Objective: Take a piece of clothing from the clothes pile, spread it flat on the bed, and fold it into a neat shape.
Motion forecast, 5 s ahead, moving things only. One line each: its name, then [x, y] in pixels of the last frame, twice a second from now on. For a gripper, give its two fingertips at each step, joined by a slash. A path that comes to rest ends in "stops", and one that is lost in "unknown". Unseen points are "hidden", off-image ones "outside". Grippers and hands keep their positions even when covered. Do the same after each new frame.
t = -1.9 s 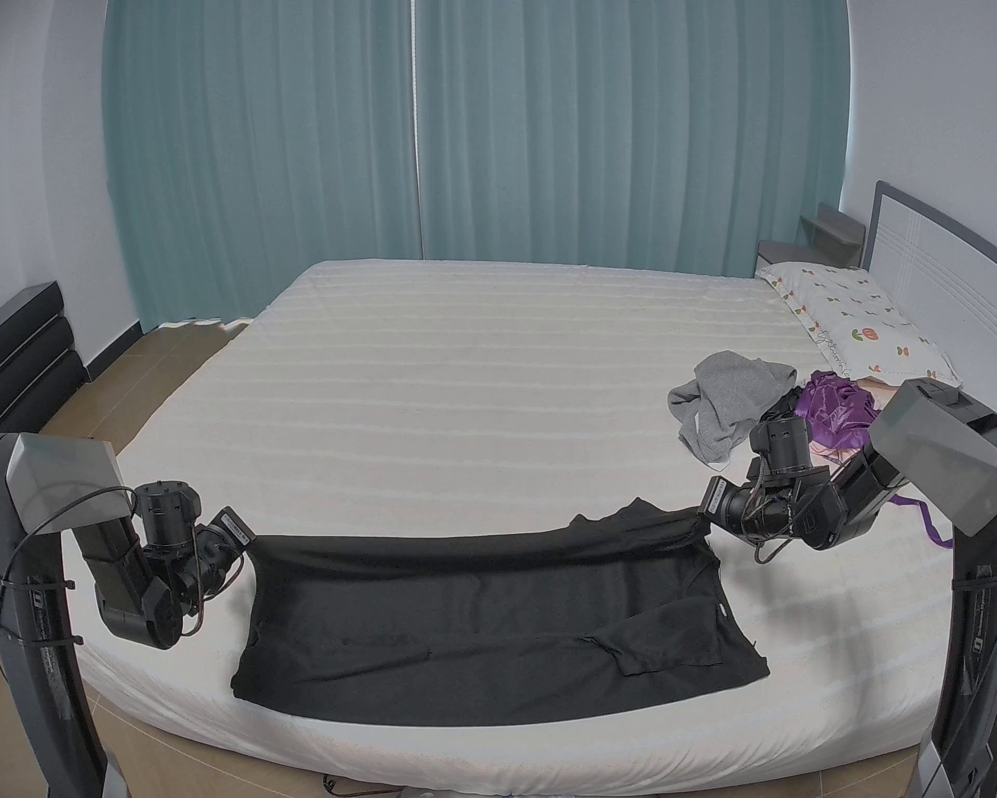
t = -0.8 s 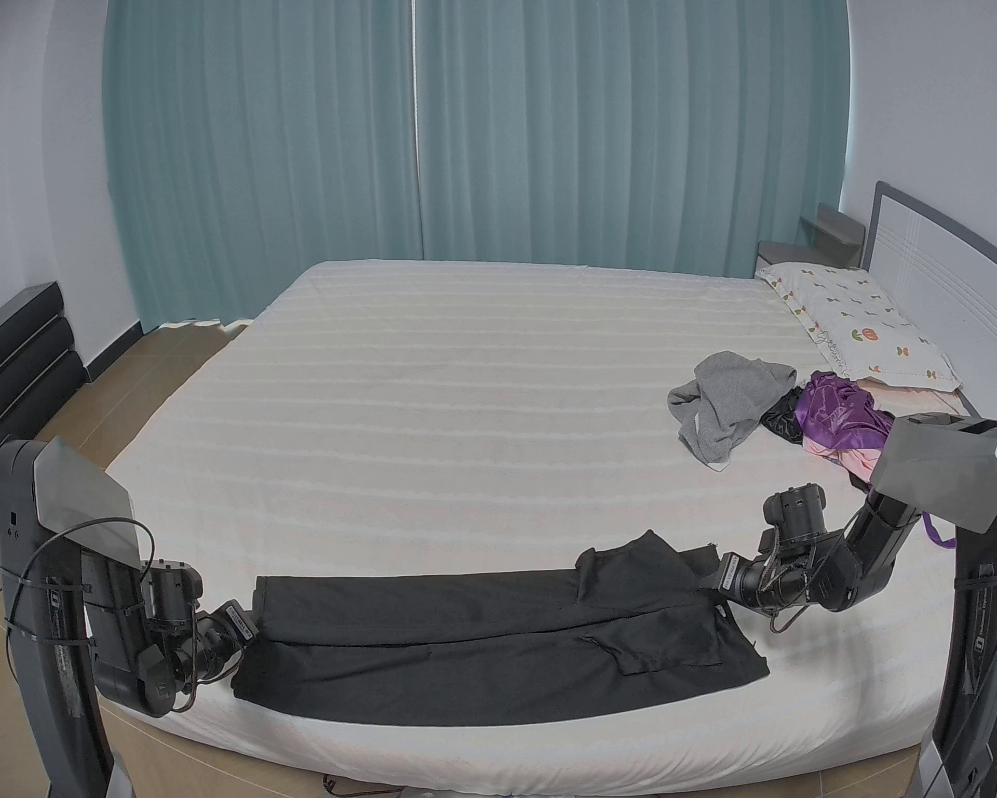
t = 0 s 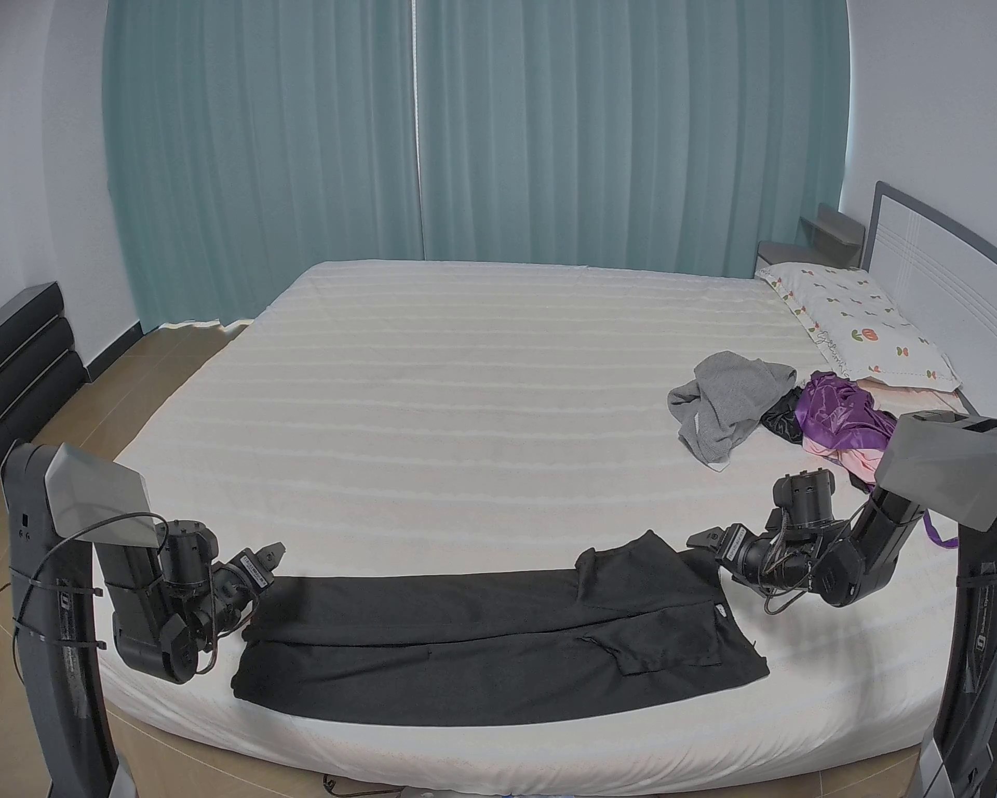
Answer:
black garment: [506, 639] [506, 639] [506, 639] [506, 637] [506, 622] [511, 617] [513, 617] [513, 617] [516, 588] stops
robot's left gripper: [236, 583]/[280, 548] [263, 578]/[265, 576] [260, 576]/[263, 574] [254, 563]/[257, 561] [257, 536]/[260, 534] [283, 518]/[285, 516] [255, 559]/[299, 524] [236, 606]/[275, 560] [246, 633]/[288, 591] [267, 611]/[296, 588] [266, 607]/[269, 604]
robot's right gripper: [692, 543]/[735, 577] [689, 539]/[731, 572] [686, 541]/[726, 569] [711, 553]/[714, 556] [726, 537]/[729, 540] [732, 537]/[735, 540] [718, 539]/[757, 578] [726, 559]/[764, 598] [716, 578]/[755, 617] [711, 583]/[752, 622] [700, 628]/[746, 661]

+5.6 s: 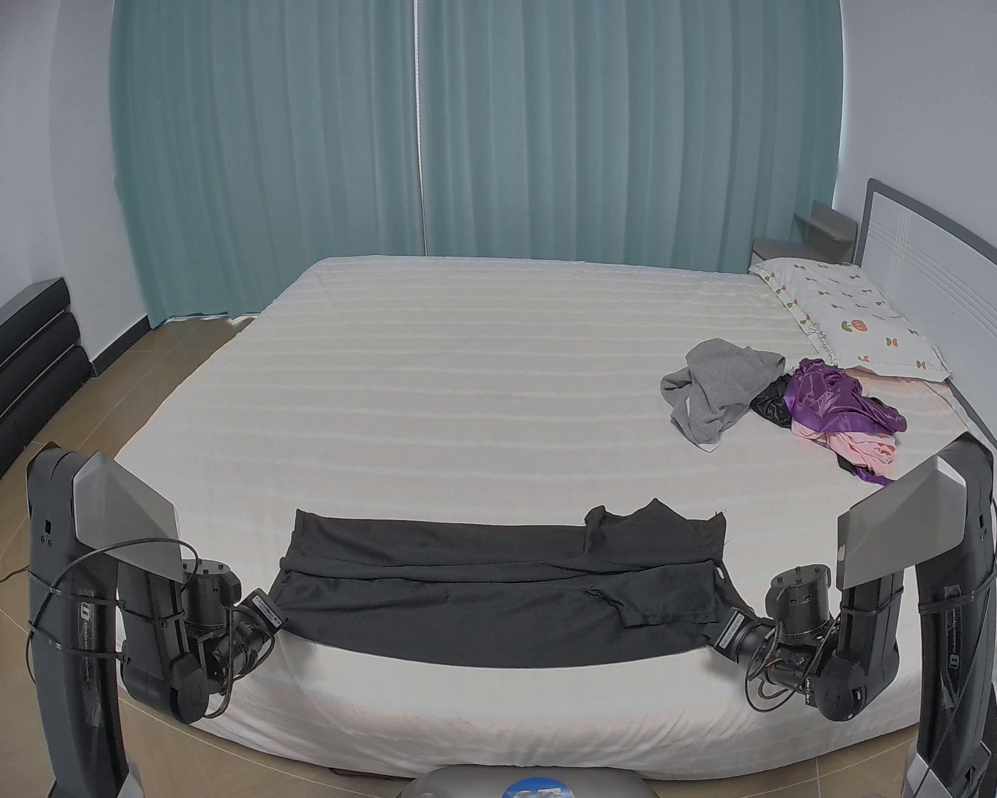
black garment: [514, 586] [514, 588] [514, 589] [516, 609] [517, 611] [517, 611] [525, 613] [533, 625] [541, 636] [545, 644] [545, 644]
robot's left gripper: [267, 611]/[270, 609] [264, 608]/[267, 606] [257, 618]/[260, 616] [254, 645]/[257, 643] [237, 663]/[287, 633] [223, 630]/[269, 594] [214, 623]/[258, 585] [219, 621]/[256, 577] [250, 583]/[287, 541] [291, 568]/[338, 538] [309, 567]/[312, 565]
robot's right gripper: [709, 629]/[720, 636] [724, 623]/[727, 625] [736, 626]/[739, 628] [735, 661]/[738, 662] [712, 654]/[752, 672] [747, 597]/[790, 627] [750, 585]/[791, 617] [746, 592]/[787, 624] [740, 599]/[781, 631] [736, 602]/[777, 634] [725, 591]/[766, 623]

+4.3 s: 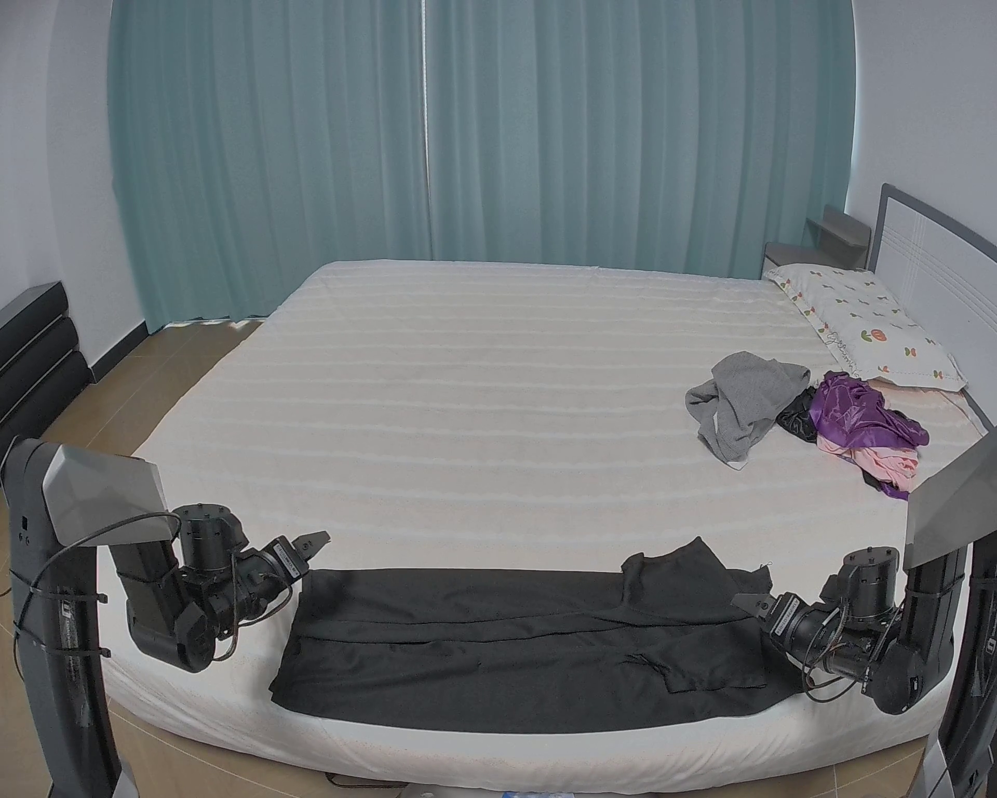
robot's left gripper: [281, 570]/[325, 537] [301, 572]/[331, 553] [303, 565]/[306, 563] [304, 566]/[307, 564] [305, 567]/[307, 565] [305, 567]/[308, 565] [304, 556]/[307, 555] [290, 572]/[323, 548] [289, 588]/[339, 562] [285, 617]/[342, 609] [292, 614]/[351, 607]
robot's right gripper: [737, 601]/[778, 633] [732, 600]/[773, 632] [719, 570]/[761, 602] [729, 538]/[769, 569] [740, 540]/[780, 570] [754, 566]/[757, 569] [772, 555]/[775, 557] [758, 553]/[779, 571] [754, 546]/[787, 584] [746, 556]/[780, 594] [743, 560]/[777, 598]

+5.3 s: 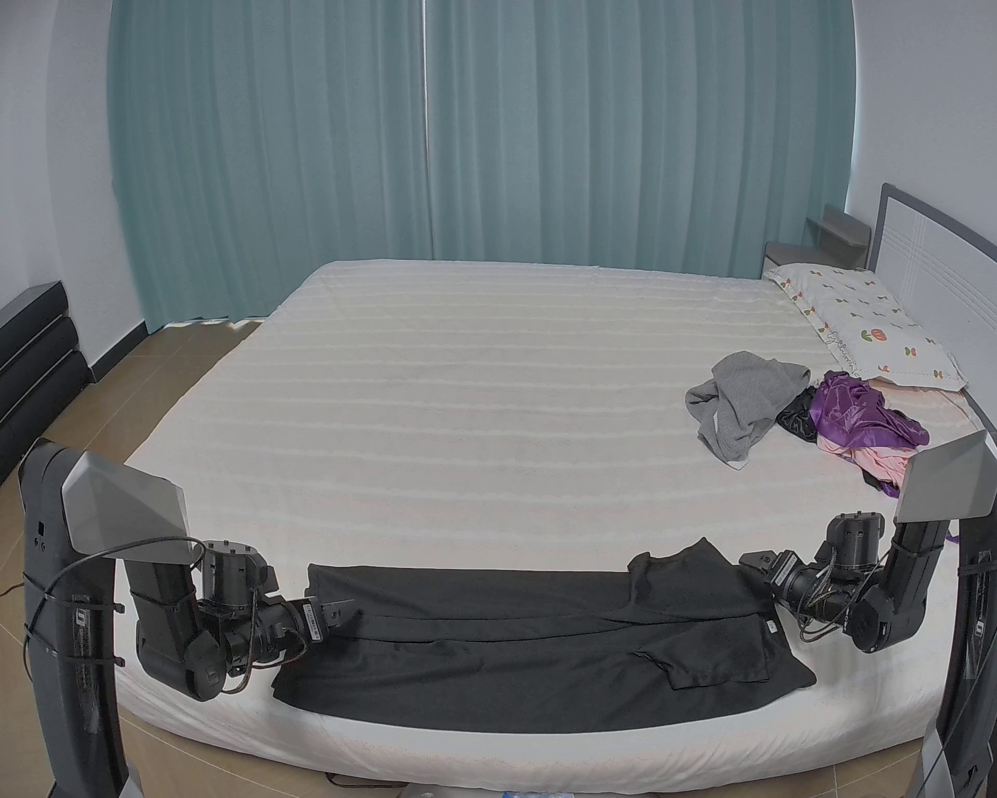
black garment: [545, 644] [545, 644] [543, 643] [530, 638] [522, 636] [522, 636] [520, 620] [510, 615] [482, 617] [443, 620] [401, 622]
robot's left gripper: [293, 612]/[352, 605] [302, 627]/[359, 624] [314, 617]/[319, 617] [285, 590]/[290, 589] [273, 578]/[278, 576] [279, 585]/[284, 584] [282, 585]/[287, 584] [287, 585]/[292, 583] [289, 570]/[295, 569] [320, 567]/[326, 565] [358, 569]/[364, 568]

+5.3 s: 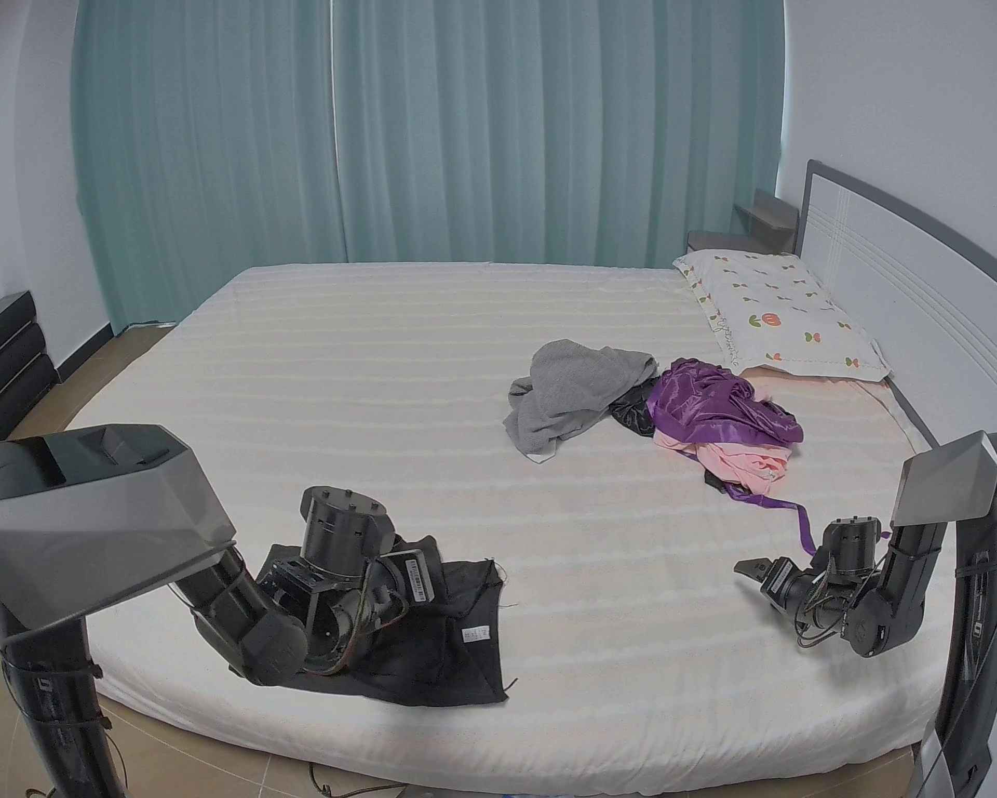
black garment: [375, 623] [360, 627] [360, 627] [360, 627] [366, 627] [418, 628] [490, 629] [566, 627] [612, 630] [627, 631] [628, 631]
robot's left gripper: [398, 563]/[405, 562] [414, 583]/[439, 579] [375, 587]/[449, 570] [318, 618]/[378, 587] [297, 627]/[347, 587] [303, 634]/[350, 593] [305, 636]/[352, 595] [305, 636]/[352, 595] [307, 640]/[355, 601] stops
robot's right gripper: [740, 568]/[775, 603] [739, 570]/[775, 605] [739, 570]/[774, 605] [739, 570]/[774, 605] [736, 573]/[772, 606] [721, 568]/[761, 600] [704, 570]/[748, 600] [673, 590]/[723, 613] [658, 620]/[723, 629] [719, 632]/[786, 627] [758, 640]/[823, 631]

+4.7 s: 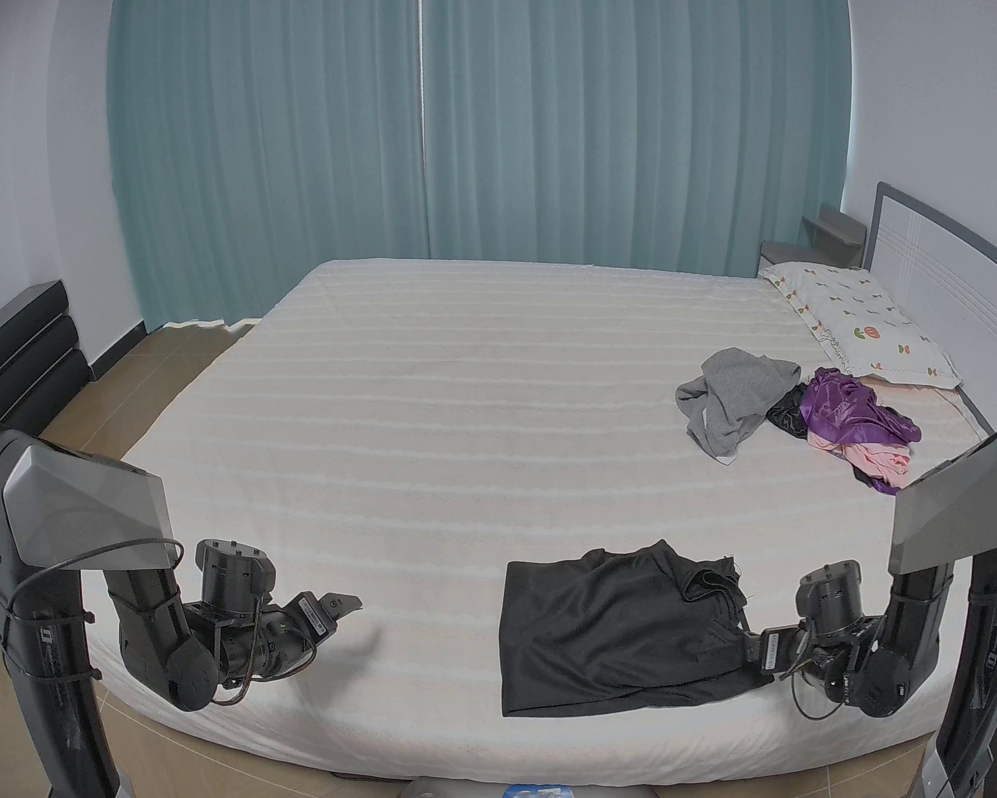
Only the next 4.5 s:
robot's right gripper: [750, 634]/[817, 625] [741, 623]/[803, 623] [698, 625]/[748, 629] [740, 650]/[743, 650] [719, 647]/[778, 642] [670, 585]/[726, 595] [635, 575]/[688, 589] [711, 518]/[753, 545] [697, 516]/[735, 543] [687, 530]/[726, 555]

